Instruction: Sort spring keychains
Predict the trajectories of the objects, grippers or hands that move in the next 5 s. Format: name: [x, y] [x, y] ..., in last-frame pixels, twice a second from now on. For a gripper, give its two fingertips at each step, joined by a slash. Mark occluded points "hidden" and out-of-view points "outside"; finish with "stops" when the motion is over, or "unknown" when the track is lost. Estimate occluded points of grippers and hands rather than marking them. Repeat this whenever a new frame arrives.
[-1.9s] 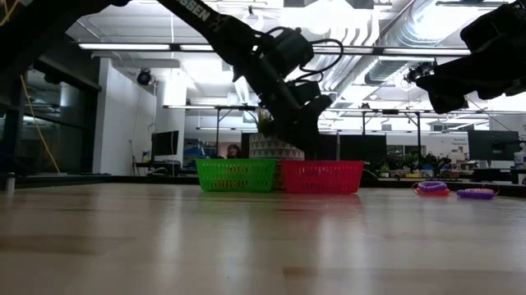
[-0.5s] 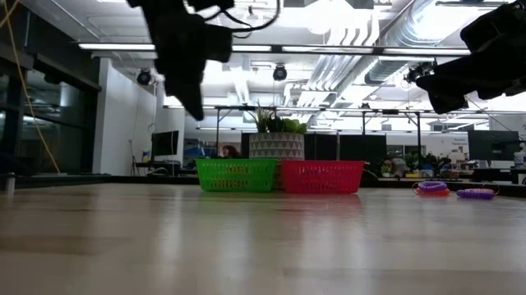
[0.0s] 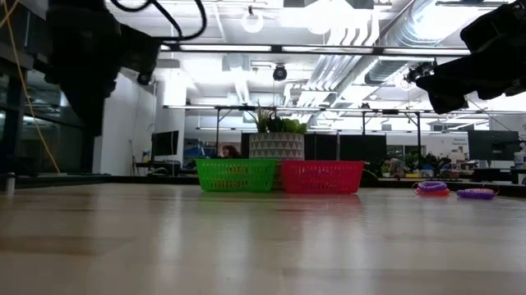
robot's left gripper: [100, 132]/[100, 132] [13, 126]/[13, 126] outside outside outside outside outside outside outside [117, 133]/[117, 133] [208, 113]/[208, 113]

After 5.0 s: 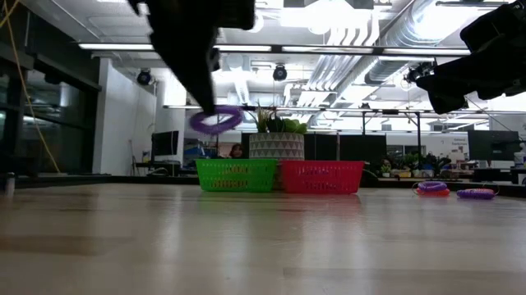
purple spring keychain: [216, 120] [288, 110] [307, 113] [318, 130] [318, 146] [317, 156] [317, 166] [316, 176] stops
robot's left gripper: [208, 113]/[208, 113] [276, 107]/[276, 107] [295, 105]/[295, 105] [305, 124]/[305, 124] [306, 139]/[308, 139] [304, 140]/[310, 140] [310, 121]/[310, 121] [272, 107]/[272, 107] [193, 94]/[193, 94] [154, 81]/[154, 81] [127, 70]/[127, 70]

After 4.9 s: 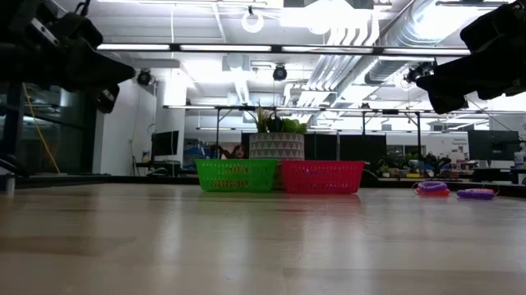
robot's left gripper: [133, 70]/[133, 70] [118, 64]/[118, 64] stops
robot's right gripper: [433, 74]/[417, 83] [433, 74]/[418, 83] [433, 74]/[417, 83] [433, 74]/[417, 83] [433, 74]/[417, 83] [427, 64]/[413, 74] [407, 31]/[399, 43] [369, 66]/[372, 76] [393, 121]/[403, 127] [426, 158]/[440, 159] [435, 178]/[450, 176]

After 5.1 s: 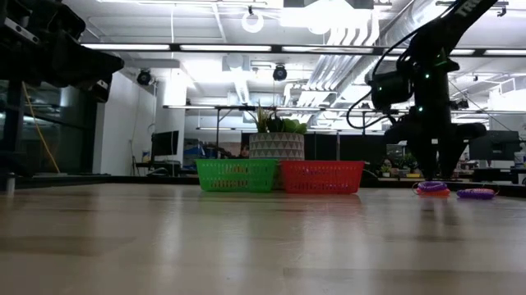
purple spring keychain: [431, 186] [431, 186] [430, 186] [429, 184] [414, 162] [380, 136] [345, 131] [326, 136] [327, 149] hidden hidden
robot's right gripper: [433, 181]/[448, 179] [436, 188]/[447, 186] [439, 188]/[443, 187] [436, 184]/[437, 184] [423, 159]/[424, 160] [379, 132]/[380, 132] [333, 125]/[333, 126] [326, 134]/[326, 134] [332, 146]/[333, 146] [336, 136]/[341, 137] [397, 138]/[405, 139]

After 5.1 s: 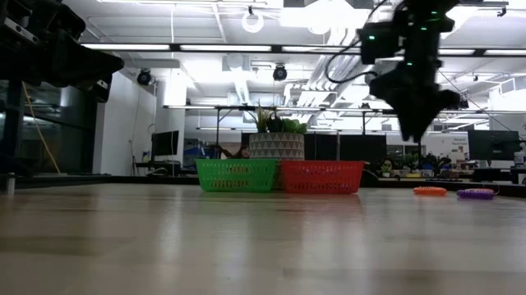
purple spring keychain: [475, 194] [475, 194] [475, 194] [474, 194] [473, 194] [467, 193] [445, 181] [390, 141] [343, 135] [328, 148] hidden
robot's right gripper: [409, 141]/[418, 142] [456, 171]/[467, 171] [464, 186]/[474, 185] [465, 198]/[475, 196] [467, 205]/[472, 203] [468, 205]/[469, 204] [442, 175]/[443, 175] [381, 126]/[381, 127] [331, 119]/[331, 119] [326, 147]/[328, 148] [327, 146]/[330, 148]

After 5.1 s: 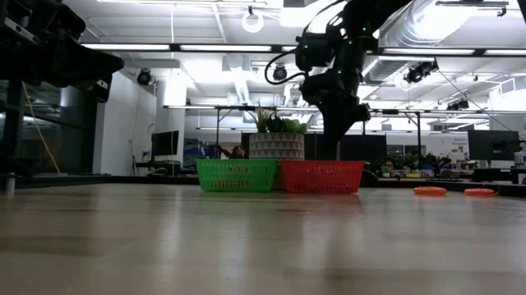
orange spring keychain: [430, 191] [430, 191] [430, 191] [430, 191] [429, 191] [427, 187] [422, 179] [408, 167] [352, 132] [295, 111] [267, 120]
robot's right gripper: [329, 144]/[332, 146] [376, 147]/[380, 147] [406, 173]/[422, 174] [410, 187]/[427, 186] [414, 199]/[429, 198] [420, 199]/[426, 199] [420, 194]/[422, 194] [403, 162]/[404, 162] [349, 115]/[351, 117] [286, 102]/[287, 103] [256, 128]/[257, 129]

